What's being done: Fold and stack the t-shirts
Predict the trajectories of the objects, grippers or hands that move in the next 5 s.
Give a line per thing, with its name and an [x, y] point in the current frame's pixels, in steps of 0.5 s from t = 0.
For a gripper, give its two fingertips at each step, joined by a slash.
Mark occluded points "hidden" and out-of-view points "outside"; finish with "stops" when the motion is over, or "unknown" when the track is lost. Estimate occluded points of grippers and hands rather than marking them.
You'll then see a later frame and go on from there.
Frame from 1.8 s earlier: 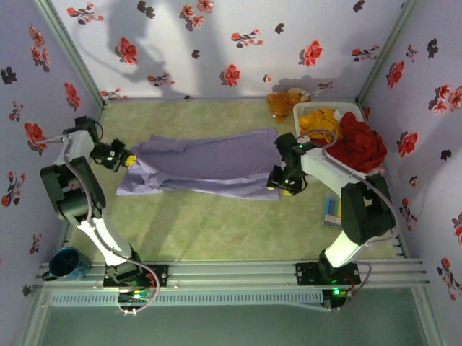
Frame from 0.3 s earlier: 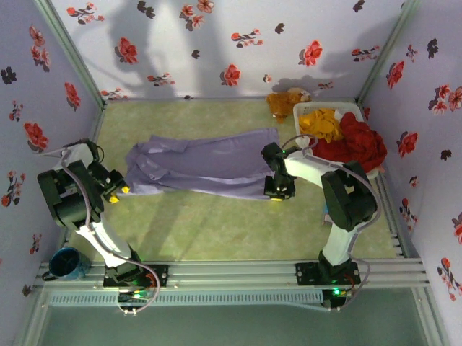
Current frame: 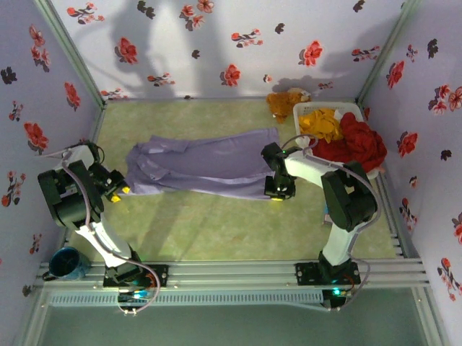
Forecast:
purple t-shirt: [204, 164] [204, 164] [204, 164] [205, 172] [206, 177] [206, 180] stops
robot's left gripper: [120, 198]/[126, 193] [121, 195]/[130, 187] [125, 193]/[127, 191] [121, 194]/[121, 194] [117, 205]/[118, 205] [115, 214]/[125, 208] [125, 191]/[138, 183] [129, 191]/[142, 184] [130, 192]/[142, 184] [131, 194]/[143, 186] [145, 191]/[150, 187]
robot's right gripper: [277, 198]/[277, 198] [277, 198]/[277, 198] [277, 198]/[277, 198] [281, 202]/[282, 202] [288, 211]/[289, 211] [285, 204]/[294, 206] [278, 189]/[286, 189] [272, 186]/[280, 186] [281, 182]/[281, 182] [287, 186]/[287, 186] [287, 187]/[287, 187]

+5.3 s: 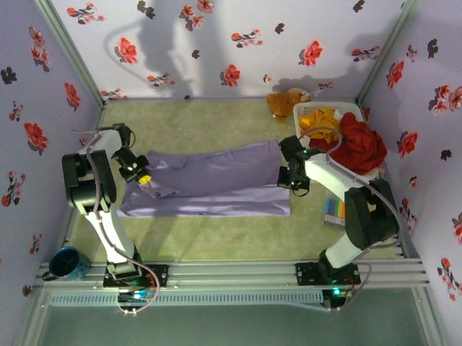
robot's left gripper: [147, 181]/[148, 181] [142, 181]/[150, 176] [138, 185]/[147, 179] [146, 182]/[146, 182] [149, 171]/[150, 171] [146, 166]/[146, 166] [140, 166]/[147, 158] [140, 183]/[145, 176] [141, 191]/[145, 186] [141, 194]/[145, 189] [143, 197]/[146, 192]
robot's right gripper: [289, 186]/[289, 186] [289, 183]/[290, 183] [288, 182]/[289, 182] [288, 182]/[288, 182] [288, 181]/[288, 181] [287, 178]/[287, 178] [280, 178]/[290, 179] [205, 163]/[215, 162] [171, 164]/[180, 164] [168, 169]/[172, 169] [178, 166]/[179, 167]

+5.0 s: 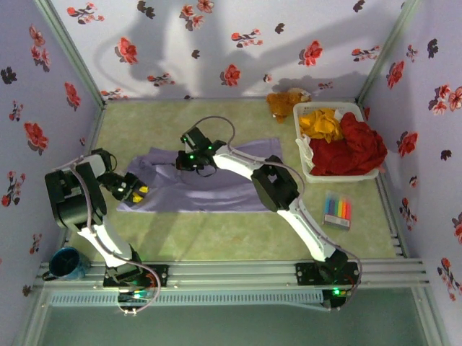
robot's left gripper: [142, 197]/[146, 192] [143, 198]/[146, 192] [130, 176]/[135, 169] [142, 149]/[148, 144] [144, 150]/[150, 147] [149, 154]/[155, 151] [155, 147]/[155, 147] [153, 131]/[154, 131] [153, 121]/[153, 120] [154, 121]/[154, 121] [153, 125]/[154, 125]
robot's right gripper: [178, 167]/[178, 167] [185, 164]/[186, 164] [187, 159]/[195, 159] [194, 167]/[203, 167] [210, 164]/[219, 165] [217, 167]/[226, 168] [220, 168]/[229, 169] [241, 156]/[252, 158] [260, 144]/[271, 144] [274, 132]/[284, 133] [272, 138]/[276, 138]

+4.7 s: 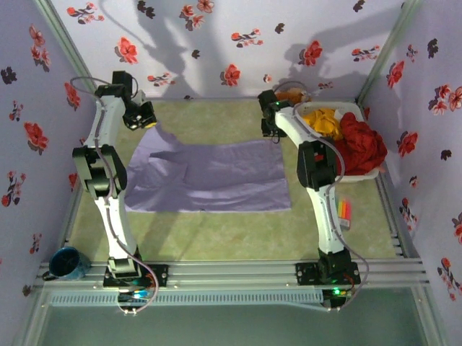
purple t-shirt: [205, 173] [205, 173] [205, 172] [205, 180] [206, 185] stops
robot's left gripper: [154, 124]/[154, 124] [151, 125]/[152, 124] [144, 125]/[145, 124] [142, 148]/[142, 148] [140, 172]/[141, 172] [134, 172]/[134, 172] [136, 197]/[145, 189] [143, 181]/[154, 174] [161, 171]/[174, 164] [167, 168]/[176, 165] [173, 172]/[173, 172]
robot's right gripper: [271, 134]/[280, 134] [273, 138]/[274, 138] [278, 134]/[278, 134] [281, 159]/[282, 159] [283, 172]/[283, 172] [285, 173]/[285, 172] [282, 176]/[290, 175] [280, 173]/[291, 172] [276, 175]/[288, 174] stops

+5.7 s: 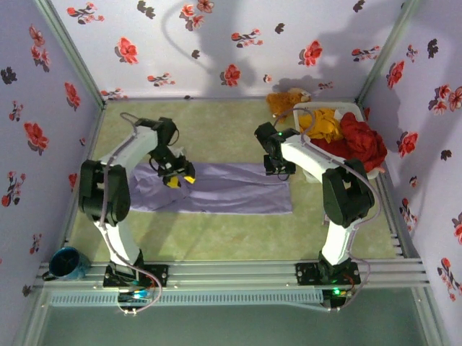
purple t-shirt: [206, 188] [206, 188] [207, 188] [213, 185] [216, 184] [214, 186] [210, 185] [206, 181] [216, 181] [220, 182] [220, 182]
robot's left gripper: [180, 186]/[192, 182] [160, 187]/[160, 187] [160, 195]/[160, 194] [162, 181]/[163, 181] [167, 156]/[167, 156] [170, 165]/[171, 164] [168, 153]/[168, 153] [173, 146]/[173, 145] [211, 140]/[211, 139] [216, 134]/[222, 129] [182, 188]/[191, 182]
robot's right gripper: [275, 172]/[287, 171] [261, 175]/[270, 175] [265, 178]/[266, 178] [272, 185]/[273, 185] [271, 202]/[271, 202] [252, 208]/[253, 208] [219, 221]/[220, 221] [209, 215]/[216, 216] [228, 208]/[236, 209] [236, 210]/[245, 212] [254, 230]/[264, 232]

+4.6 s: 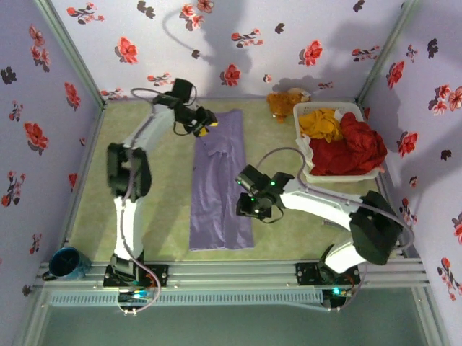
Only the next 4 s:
purple t-shirt: [220, 182] [220, 182] [220, 182] [220, 182] [220, 179] [220, 168] [220, 159] [220, 155] [220, 154]
robot's left gripper: [208, 131]/[215, 125] [177, 208]/[186, 202] [181, 241]/[190, 235] [190, 246]/[197, 241] [198, 237]/[198, 236] [200, 200]/[200, 200] [197, 165]/[197, 165] [195, 158]/[195, 158] [195, 155]/[195, 155]
robot's right gripper: [241, 213]/[250, 215] [252, 233]/[262, 235] [243, 240]/[253, 242] [243, 241]/[253, 243] [248, 240]/[248, 240] [249, 206]/[250, 206] [243, 176]/[243, 176] [241, 167]/[241, 168] [241, 165]/[241, 166]

